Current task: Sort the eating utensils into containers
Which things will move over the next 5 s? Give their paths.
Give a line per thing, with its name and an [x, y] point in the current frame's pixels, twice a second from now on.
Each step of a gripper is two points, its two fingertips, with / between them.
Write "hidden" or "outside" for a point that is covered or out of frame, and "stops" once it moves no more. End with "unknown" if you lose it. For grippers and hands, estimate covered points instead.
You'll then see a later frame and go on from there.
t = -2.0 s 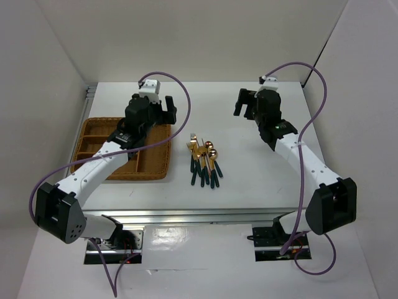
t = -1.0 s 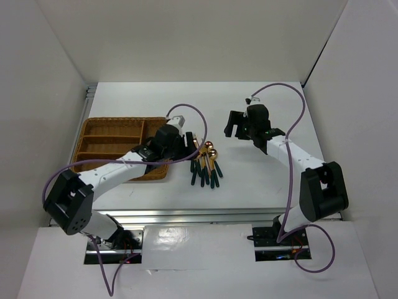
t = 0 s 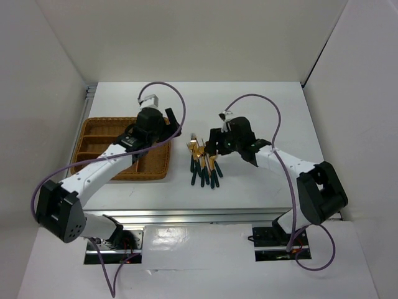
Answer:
gold fork with green handle: [195, 159] [195, 159] [195, 159] [194, 158] [196, 149] [203, 133] [203, 129] [195, 127] [174, 119] [129, 112] hidden
robot's left gripper: [163, 132]/[180, 127] [141, 141]/[158, 134] [140, 141]/[157, 133] [140, 141]/[157, 133] [154, 138]/[169, 135] [184, 148]/[193, 151] [199, 143]/[208, 146] [205, 145]/[207, 145] [179, 132]/[181, 132] [143, 124]/[145, 122] [131, 128]/[132, 125]
robot's right gripper: [205, 149]/[215, 147] [190, 163]/[197, 160] [191, 162]/[197, 160] [194, 160]/[195, 159] [199, 148]/[200, 148] [205, 127]/[206, 127] [202, 132]/[203, 132] [199, 133]/[201, 133] [205, 127]/[216, 129] [212, 130]/[224, 132] [212, 139]/[223, 141]

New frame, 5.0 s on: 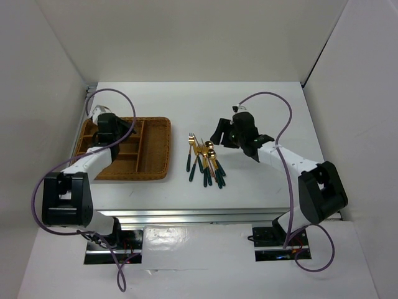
gold fork with green handle: [195, 163] [195, 163] [195, 163] [195, 163] [195, 163] [194, 162] [194, 157] [195, 145] [195, 141] [180, 137] [157, 125]
gold fork with green handle: [190, 153] [190, 153] [190, 153] [190, 153] [190, 153] [189, 152] [187, 152] [183, 152] stops
robot's left gripper: [131, 127]/[133, 125] [128, 131]/[129, 128] [127, 130]/[129, 116] [127, 125]/[136, 113] [140, 126]/[152, 120] [137, 129]/[150, 123] [139, 129]/[152, 124] [167, 151]/[178, 149] [189, 155]/[197, 156] [198, 151]/[200, 151] [180, 138]/[182, 137]
robot's right gripper: [212, 138]/[223, 140] [211, 143]/[222, 144] [210, 146]/[221, 147] [202, 148]/[212, 148] [195, 154]/[201, 154] [192, 163]/[197, 163] [193, 160]/[193, 160] [198, 147]/[198, 147] [196, 141]/[196, 141] [195, 142]/[195, 142] [209, 122]/[221, 124]

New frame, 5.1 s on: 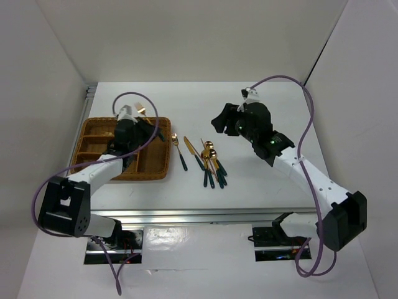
gold fork with green handle: [150, 122] [125, 127] [119, 130] [120, 133] stops
gold fork with green handle: [180, 152] [180, 152] [180, 152] [180, 152] [180, 152] [180, 152] [181, 152] [186, 150] [192, 143] [191, 138] [184, 136]
robot's left gripper: [158, 130]/[160, 129] [132, 131]/[133, 128] [124, 129]/[124, 125] [120, 134]/[122, 119] [119, 123]/[129, 109] [122, 129]/[135, 118] [120, 132]/[134, 121] [132, 132]/[145, 124] [169, 150]/[177, 148] [192, 151]/[200, 150] [196, 145]/[198, 145]
robot's right gripper: [212, 121]/[224, 122] [197, 145]/[207, 144] [187, 152]/[196, 150] [177, 152]/[186, 149] [179, 156]/[187, 153] [178, 154]/[185, 152] [181, 152]/[183, 151] [185, 150]/[185, 150] [195, 132]/[195, 132] [190, 138]/[190, 138] [188, 136]/[189, 136]

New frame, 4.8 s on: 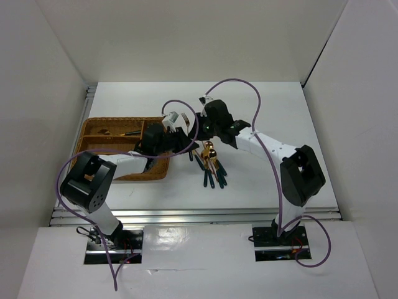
gold fork with green handle: [188, 137] [176, 133] [141, 124] [126, 126] [116, 128] [116, 128] hidden hidden hidden [116, 128] [116, 128]
gold knife with green handle: [194, 153] [194, 153] [194, 153] [194, 153] [194, 153] [194, 153] [194, 153] [192, 154] [191, 154] [193, 153] [199, 134]
robot's left gripper: [197, 145]/[199, 145] [184, 140]/[186, 139] [135, 125]/[136, 123] [125, 129]/[125, 126] [122, 133]/[123, 124] [120, 127]/[124, 112] [139, 118]/[151, 111] [140, 123]/[152, 118] [142, 124]/[154, 119] [149, 132]/[162, 128] [171, 153]/[181, 153]
robot's right gripper: [188, 136]/[188, 136] [195, 128]/[202, 128] [202, 128]/[210, 129] [200, 144]/[207, 144] [199, 146]/[206, 146] [202, 147]/[210, 147] [194, 159]/[201, 158] [193, 161]/[200, 159] [192, 158]/[196, 157] [195, 155]/[195, 155] [202, 137]/[203, 137]

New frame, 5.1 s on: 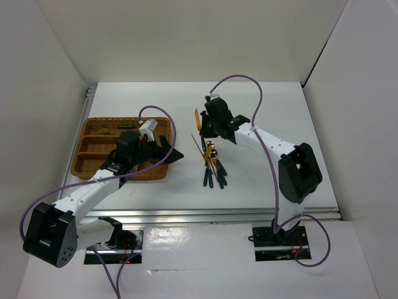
gold knife with green handle: [200, 130] [195, 134] [192, 135] [188, 133] [149, 129] [109, 144] [111, 145] [117, 149] stops
robot's left gripper: [173, 155]/[183, 155] [189, 155]/[197, 155] [197, 147]/[201, 147] [195, 146]/[197, 146] [151, 135]/[153, 134] [119, 146]/[120, 143] [118, 146]/[118, 142] [118, 149]/[118, 133] [140, 124]/[152, 113] [161, 137]/[176, 132] [159, 141]/[174, 136]
robot's right gripper: [202, 134]/[202, 134] [196, 138]/[196, 138] [193, 139]/[194, 139] [191, 138]/[198, 139] [199, 121]/[210, 120] [205, 138]/[215, 139] [204, 139]/[214, 140] [204, 140]/[214, 141] [209, 153]/[216, 153] [203, 166]/[208, 166] [202, 178]/[207, 178]

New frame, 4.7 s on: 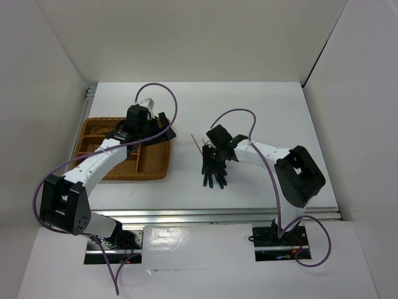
gold knife with green handle: [206, 167] [204, 166] [202, 165] [196, 153] [191, 138] [189, 133] [190, 132] [189, 131] [169, 123] [124, 142] [115, 148]
gold spoon with green handle: [209, 169] [207, 167] [205, 166] [204, 161] [201, 155] [199, 152] stops
robot's left gripper: [160, 139]/[175, 135] [158, 141]/[173, 136] [159, 143]/[175, 139] [167, 158]/[181, 155] [179, 156]/[190, 155] [185, 157]/[196, 156] [190, 150]/[196, 149] [193, 149]/[195, 148] [176, 141]/[179, 140] [130, 146]/[131, 144] [121, 148]/[121, 145]
robot's right gripper: [203, 173]/[208, 173] [202, 178]/[208, 178] [203, 172]/[204, 172] [200, 162]/[202, 162] [192, 144]/[193, 144] [190, 140]/[192, 140] [190, 141]/[191, 141] [189, 140]/[192, 141] [201, 121]/[209, 123] [209, 123]/[217, 126] [212, 127]/[220, 130]

